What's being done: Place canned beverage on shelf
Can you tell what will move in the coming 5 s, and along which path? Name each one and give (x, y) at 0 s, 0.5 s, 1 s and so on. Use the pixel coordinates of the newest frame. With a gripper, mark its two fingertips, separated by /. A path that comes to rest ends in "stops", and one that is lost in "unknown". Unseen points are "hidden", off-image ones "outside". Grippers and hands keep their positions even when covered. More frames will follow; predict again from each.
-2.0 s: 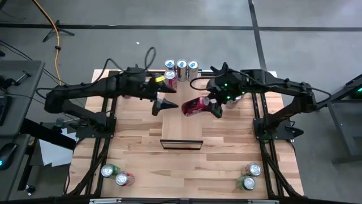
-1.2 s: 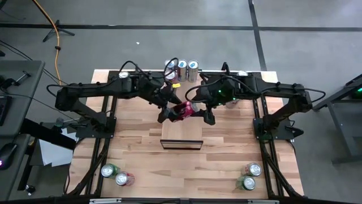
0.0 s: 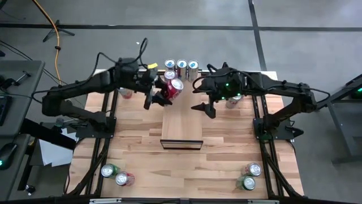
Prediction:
red soda can: (173, 90) (168, 101) (171, 105) (178, 106) (182, 107) (186, 96) (187, 84) (187, 81) stops
robot's left gripper: (173, 91)/(172, 99) (172, 103)/(167, 108) (179, 104)/(174, 109) (184, 105)/(179, 110) (186, 101)/(179, 108) (169, 79)/(164, 87) (148, 59)/(150, 71) stops
robot's right gripper: (191, 107)/(192, 93) (178, 105)/(177, 91) (178, 103)/(175, 90) (179, 107)/(175, 95) (180, 108)/(176, 97) (184, 98)/(187, 88) (179, 77)/(190, 70) stops

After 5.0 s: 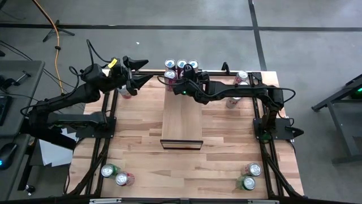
robot's left gripper: (149, 61)/(152, 73) (149, 61)/(152, 73) (150, 62)/(153, 74) (154, 72)/(157, 82) (157, 91)/(157, 91) (161, 85)/(161, 85) (167, 84)/(167, 84) (157, 78)/(157, 78) (160, 84)/(160, 84) (165, 87)/(165, 87) (166, 87)/(166, 87)
robot's right gripper: (179, 77)/(191, 73) (180, 76)/(192, 70) (201, 80)/(210, 72) (202, 94)/(203, 93) (194, 91)/(194, 91) (193, 84)/(193, 84) (194, 83)/(194, 83) (190, 84)/(190, 84) (191, 83)/(191, 83) (201, 75)/(201, 75) (201, 67)/(201, 67)

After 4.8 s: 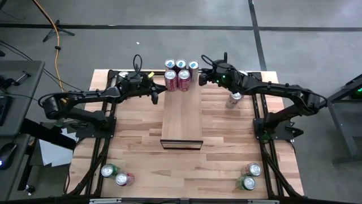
robot's left gripper: (166, 88)/(166, 88) (166, 85)/(166, 85) (166, 85)/(166, 85) (158, 78)/(158, 78) (147, 81)/(147, 81) (149, 84)/(149, 84) (148, 77)/(147, 82) (150, 73)/(150, 86) (156, 93)/(155, 107) (151, 144)/(151, 157) (134, 155)/(134, 170)
robot's right gripper: (202, 69)/(202, 69) (201, 68)/(201, 68) (197, 69)/(197, 69) (211, 71)/(211, 71) (215, 73)/(215, 73) (211, 79)/(211, 79) (211, 79)/(211, 79) (211, 80)/(211, 80) (212, 83)/(212, 83) (213, 86)/(213, 86) (213, 86)/(213, 86)

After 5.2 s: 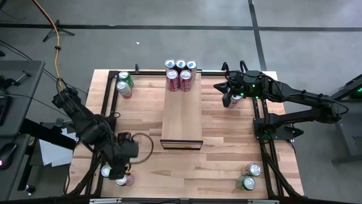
red soda can: (125, 179) (125, 179) hidden hidden hidden hidden (170, 106) (173, 103) (175, 101) stops
robot's left gripper: (131, 155)/(128, 171) (124, 171)/(116, 186) (127, 171)/(119, 186) (127, 170)/(121, 185) (126, 172)/(123, 180) (133, 149)/(132, 159) (166, 96)/(169, 103) (171, 94)/(172, 102) (174, 92)/(175, 102) (165, 81)/(169, 92) (169, 86)/(173, 96)

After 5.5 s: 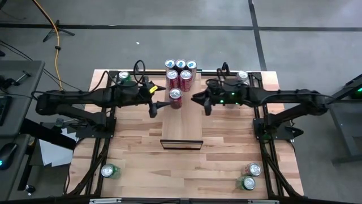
robot's left gripper: (166, 89)/(169, 101) (162, 87)/(167, 97) (167, 93)/(171, 101) (171, 100)/(171, 100) (165, 94)/(166, 94) (157, 92)/(157, 92) (165, 101)/(165, 101) (165, 101)/(165, 101) (165, 103)/(165, 103) (165, 106)/(165, 106) (167, 101)/(167, 101)
robot's right gripper: (191, 99)/(192, 96) (182, 108)/(185, 97) (181, 103)/(185, 92) (180, 105)/(182, 94) (179, 115)/(181, 103) (181, 104)/(185, 93) (181, 106)/(184, 95) (181, 106)/(184, 95) (181, 106)/(183, 96) (181, 107)/(183, 96) (178, 107)/(180, 97)

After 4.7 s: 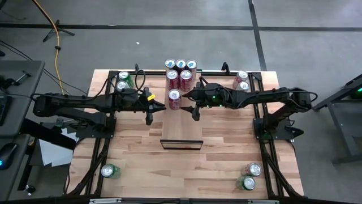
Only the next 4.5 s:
red soda can: (175, 99) (174, 99) (174, 101) (176, 102) (177, 102) (182, 100) (188, 98) (192, 96) (193, 95) (194, 94)
robot's left gripper: (165, 106)/(165, 106) (168, 100)/(168, 100) (167, 99)/(167, 99) (162, 97)/(162, 97) (165, 103)/(165, 103) (169, 103)/(169, 103) (178, 102)/(178, 102) (186, 94)/(186, 94) (176, 94)/(176, 94) (154, 80)/(154, 80)
robot's right gripper: (180, 107)/(182, 97) (178, 107)/(180, 96) (179, 114)/(180, 104) (182, 111)/(184, 101) (195, 108)/(198, 97) (215, 107)/(216, 106) (219, 113)/(219, 113) (210, 109)/(210, 109) (196, 110)/(196, 110) (191, 100)/(191, 100)

